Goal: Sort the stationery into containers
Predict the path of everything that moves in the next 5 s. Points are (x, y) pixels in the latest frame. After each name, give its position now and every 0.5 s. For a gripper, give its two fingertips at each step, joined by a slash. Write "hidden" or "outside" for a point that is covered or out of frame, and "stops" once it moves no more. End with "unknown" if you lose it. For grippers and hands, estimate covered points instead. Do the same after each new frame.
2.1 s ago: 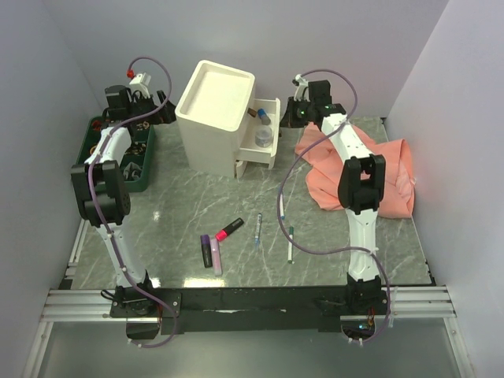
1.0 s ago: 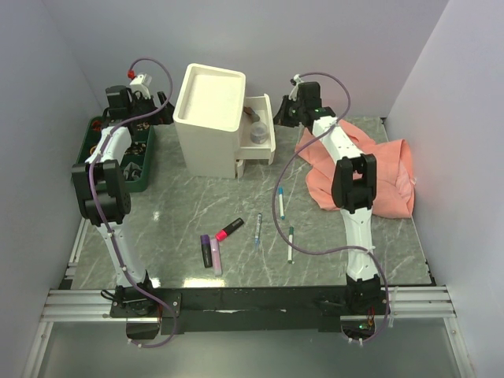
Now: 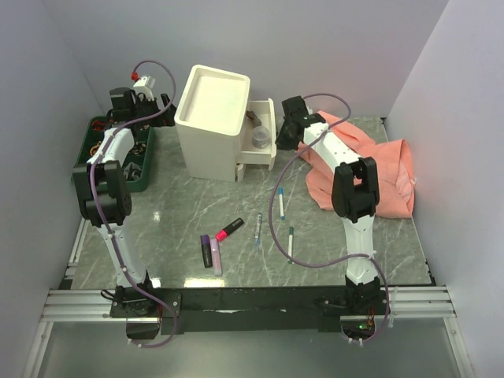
cream middle drawer: (256, 133) (243, 135) (236, 135) (234, 135) (234, 135) (234, 135) (234, 135) (234, 135) (234, 135) hidden hidden
cream top drawer: (227, 117) (229, 117) (230, 118) (230, 118) (230, 118) (230, 118) (230, 118) (230, 118) (231, 118) (242, 119) (253, 121)
robot's left gripper: (170, 116)/(187, 116) (171, 117)/(188, 118) (172, 120)/(190, 120) (168, 125)/(185, 125) (164, 127)/(182, 128) stops
robot's right gripper: (279, 148)/(279, 148) (261, 142)/(261, 142) (250, 141)/(250, 141) (281, 141)/(288, 146) (261, 108)/(266, 103) (263, 123)/(270, 110) (249, 126)/(256, 111) (250, 121)/(256, 112) (252, 117)/(253, 116) (264, 120)/(264, 120) (279, 124)/(279, 124)

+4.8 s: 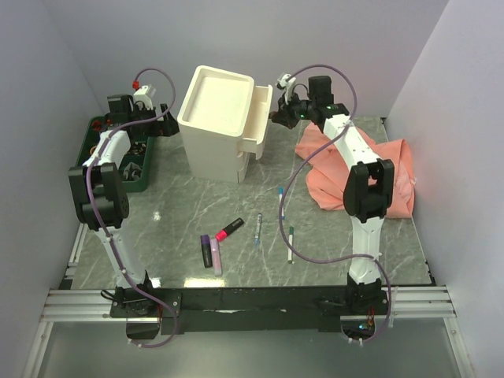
cream top drawer: (248, 119) (260, 122) (265, 123) stops
black highlighter with pink cap: (230, 229) (230, 229) (230, 229) (230, 229) (230, 229) (230, 229) (230, 229) (228, 225) (247, 175) (267, 125) (263, 132)
robot's left gripper: (165, 128)/(183, 128) (160, 128)/(177, 127) (159, 128)/(176, 127) (146, 124)/(166, 122) (155, 173)/(178, 178) (212, 208)/(224, 225) (221, 214)/(234, 230) (228, 227)/(230, 229) (253, 158)/(254, 162) (265, 124)/(268, 128) (248, 111)/(260, 125)
robot's right gripper: (273, 120)/(273, 120) (286, 125)/(286, 125) (292, 127)/(292, 127) (298, 141)/(309, 129) (301, 183)/(313, 168) (303, 178)/(322, 164) (307, 173)/(327, 158) (307, 177)/(328, 162) (306, 173)/(327, 158) (306, 170)/(326, 156) (306, 174)/(327, 161)

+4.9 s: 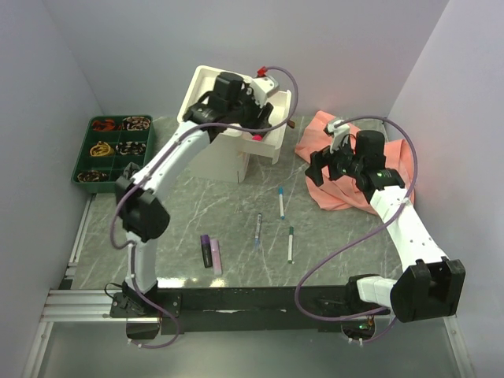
black highlighter with purple cap: (206, 251) (206, 251) (206, 251) (206, 251) (206, 250) (207, 240) (209, 235) (209, 235) (209, 235) (210, 231) (233, 174)
robot's left gripper: (258, 113)/(268, 125) (199, 187)/(217, 198) (191, 226)/(205, 223) (195, 241)/(209, 237) (200, 241)/(210, 239) (204, 226)/(204, 226) (204, 194)/(212, 197) (202, 217)/(212, 225) (205, 225)/(214, 234) (210, 234)/(211, 236) (236, 172)/(237, 176)
robot's right gripper: (306, 172)/(327, 159) (305, 174)/(325, 161) (303, 175)/(323, 163) (301, 179)/(321, 169) (302, 182)/(322, 171) (303, 183)/(323, 172) (307, 176)/(328, 165) (308, 176)/(329, 165) (310, 177)/(331, 166) (311, 178)/(332, 167) (310, 173)/(331, 163)

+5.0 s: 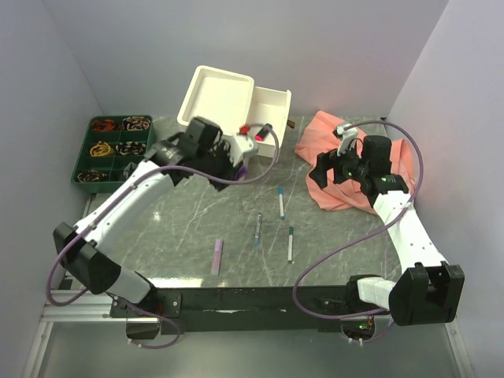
black highlighter with purple cap: (231, 179) (260, 116) (252, 126) stops
pale pink highlighter: (217, 257) (217, 257) (217, 257) (217, 257) (217, 257) (216, 258) (218, 257) (231, 220) (256, 120) (260, 119) (269, 113)
robot's left gripper: (233, 178)/(235, 182) (264, 115)/(267, 119) (256, 100)/(271, 115) (207, 191)/(225, 202) (206, 229)/(223, 236) (215, 241)/(230, 246) (220, 248)/(226, 250) (237, 212)/(239, 212) (261, 110)/(263, 111) (256, 95)/(270, 103) (201, 63)/(230, 74)
robot's right gripper: (310, 174)/(331, 163) (310, 172)/(331, 162) (310, 172)/(331, 162) (308, 173)/(329, 164) (307, 175)/(327, 167) (306, 179)/(326, 171) (305, 178)/(325, 171) (306, 177)/(326, 168) (310, 169)/(330, 161) (309, 168)/(329, 163) (279, 199)/(299, 195)

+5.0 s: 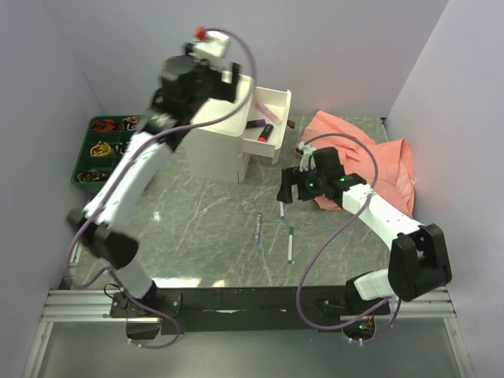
white marker with blue cap: (281, 203) (281, 203) (281, 203) (283, 205) (279, 198) (267, 146) (262, 119) stops
robot's left gripper: (212, 64)/(240, 76) (101, 100)/(136, 100) (91, 104)/(126, 102) (91, 105)/(126, 102) (108, 104)/(139, 102) (116, 97)/(146, 95) (121, 89)/(152, 92) (206, 156)/(225, 171) (247, 210)/(264, 224) (246, 224)/(264, 234) (251, 230)/(264, 237)
robot's right gripper: (279, 197)/(299, 192) (278, 206)/(295, 204) (278, 206)/(291, 204) (285, 207)/(285, 207) (282, 197)/(282, 197) (271, 155)/(271, 155) (260, 110)/(270, 106) (274, 134)/(293, 126) (311, 159)/(336, 158) (320, 158)/(346, 159) (324, 164)/(349, 165)

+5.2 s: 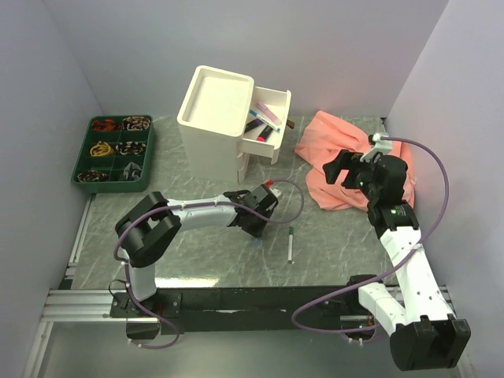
grey pen with light blue cap: (258, 230) hidden hidden (266, 109) (265, 112) stops
white marker with green cap: (291, 245) (291, 245) (291, 245) (291, 245) (291, 245) (291, 245) (286, 237) (265, 202) (258, 125) (261, 123) (261, 128)
robot's left gripper: (257, 233)/(260, 235) (267, 215)/(267, 215) (274, 107)/(274, 107) (261, 92)/(277, 106) (189, 78)/(223, 94) (125, 118)/(160, 124) (116, 116)/(151, 120) (118, 110)/(152, 113) (116, 102)/(151, 103) (113, 105)/(147, 105) (122, 86)/(148, 84)
robot's right gripper: (325, 165)/(350, 167) (331, 165)/(356, 167) (331, 167)/(356, 171) (323, 178)/(345, 182) (289, 215)/(311, 213) (284, 234)/(302, 233) (286, 235)/(288, 234) (264, 197)/(264, 197) (257, 107)/(257, 107) (255, 106)/(271, 107) (303, 102)/(303, 102)

